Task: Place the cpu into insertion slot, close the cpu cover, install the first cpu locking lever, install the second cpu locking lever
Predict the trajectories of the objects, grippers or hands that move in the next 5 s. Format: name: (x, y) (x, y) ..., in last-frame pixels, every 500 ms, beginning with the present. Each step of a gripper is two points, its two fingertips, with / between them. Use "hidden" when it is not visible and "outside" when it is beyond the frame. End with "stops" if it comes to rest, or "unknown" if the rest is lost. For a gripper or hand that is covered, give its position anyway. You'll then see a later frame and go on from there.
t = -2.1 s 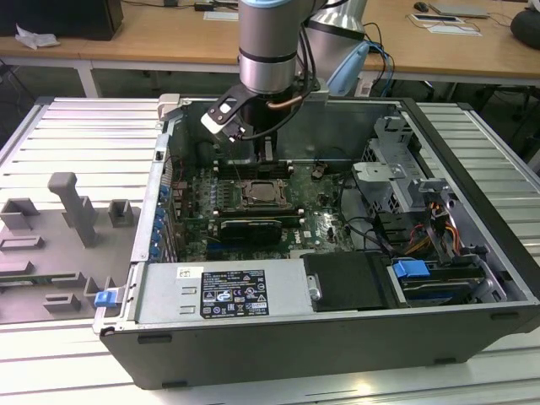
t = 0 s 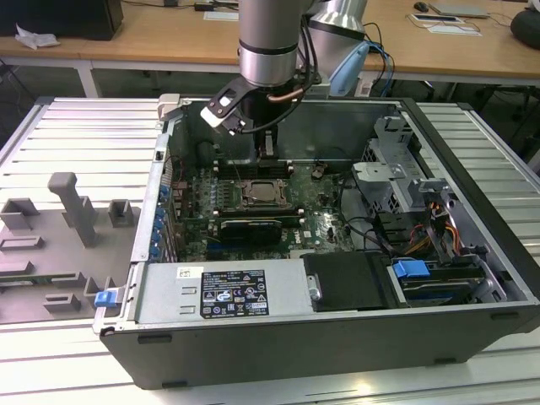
gripper: (264, 175)/(263, 175) (264, 174)/(264, 174) (264, 174)/(264, 173) (264, 172)/(264, 172) (264, 165)/(264, 165) (265, 159)/(265, 159) stops

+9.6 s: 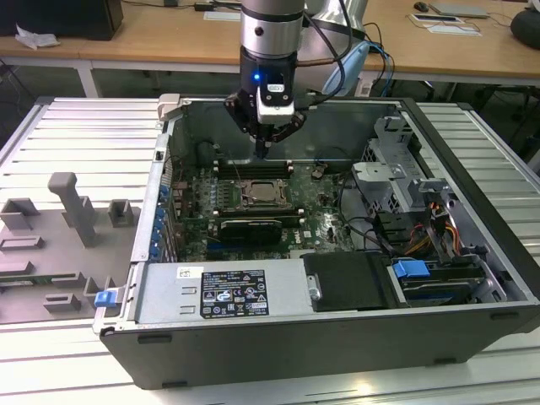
gripper: (262, 157)/(261, 157) (261, 157)/(261, 157) (261, 158)/(261, 157) (261, 158)/(260, 158) (261, 158)/(260, 158) (260, 158)/(260, 158) (259, 158)/(259, 158) (252, 158)/(252, 158) stops

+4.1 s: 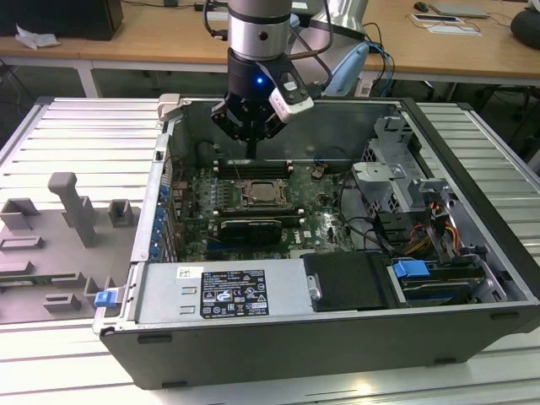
gripper: (251, 159)/(250, 159) (250, 159)/(250, 159) (249, 160)/(248, 160) (243, 161)/(243, 161) (237, 164)/(236, 164) (229, 166)/(229, 166) (227, 167)/(227, 167) (225, 167)/(225, 167) (221, 168)/(220, 168) (217, 168)/(216, 168) (214, 167)/(214, 167)

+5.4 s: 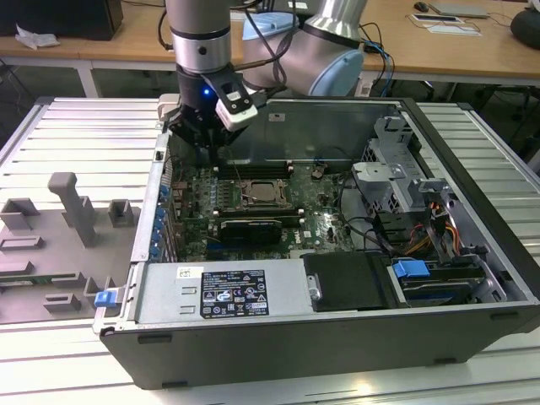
thin metal cpu locking lever: (235, 167) (235, 167) (237, 167) (239, 167) (247, 169) (254, 171) (258, 173) stops
gripper: (215, 164)/(214, 164) (221, 162)/(220, 162) (228, 161)/(228, 161) (231, 161)/(231, 161) (233, 162)/(233, 162) (240, 164)/(240, 164) (250, 166)/(249, 166) (256, 166)/(256, 166) (260, 166)/(260, 166) (263, 168)/(262, 168) (264, 168)/(264, 168)

